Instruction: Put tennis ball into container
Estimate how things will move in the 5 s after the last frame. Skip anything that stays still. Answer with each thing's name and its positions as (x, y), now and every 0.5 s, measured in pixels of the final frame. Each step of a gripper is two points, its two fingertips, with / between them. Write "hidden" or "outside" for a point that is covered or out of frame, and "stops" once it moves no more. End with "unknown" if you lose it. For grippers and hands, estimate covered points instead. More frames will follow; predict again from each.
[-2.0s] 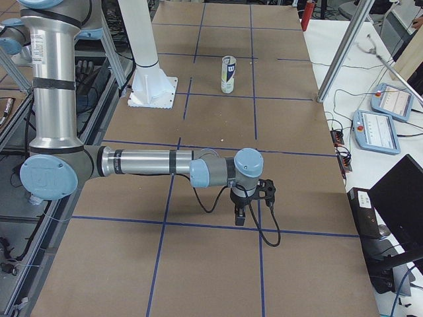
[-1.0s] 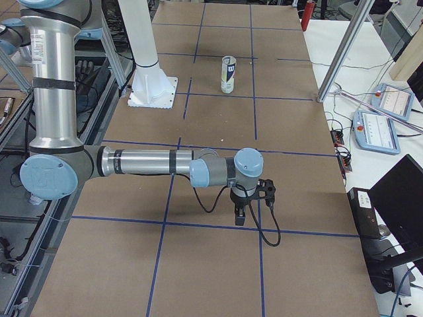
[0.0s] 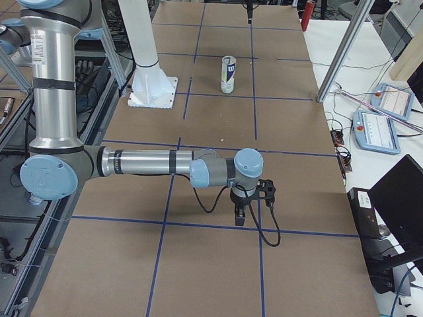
left gripper: (250, 24)/(250, 20) (245, 38)/(245, 33) (240, 52)/(240, 47) (236, 59)/(236, 55) (234, 63)/(234, 58) (232, 65)/(232, 61) (231, 67)/(231, 62) (229, 58)/(229, 54) (227, 47)/(227, 43) (225, 37)/(225, 33) (227, 43)/(227, 38)

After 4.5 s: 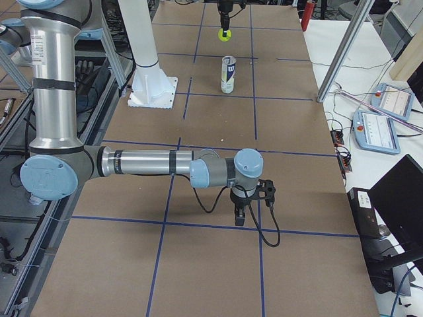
yellow tennis ball: (225, 35) (227, 42) (229, 48) (231, 55) (230, 60) (229, 65) stops
left gripper: (225, 37)/(225, 32) (227, 43)/(227, 38) (229, 48)/(229, 44) (231, 54)/(231, 49) (236, 45)/(234, 40) (241, 35)/(237, 31) outside outside outside outside outside

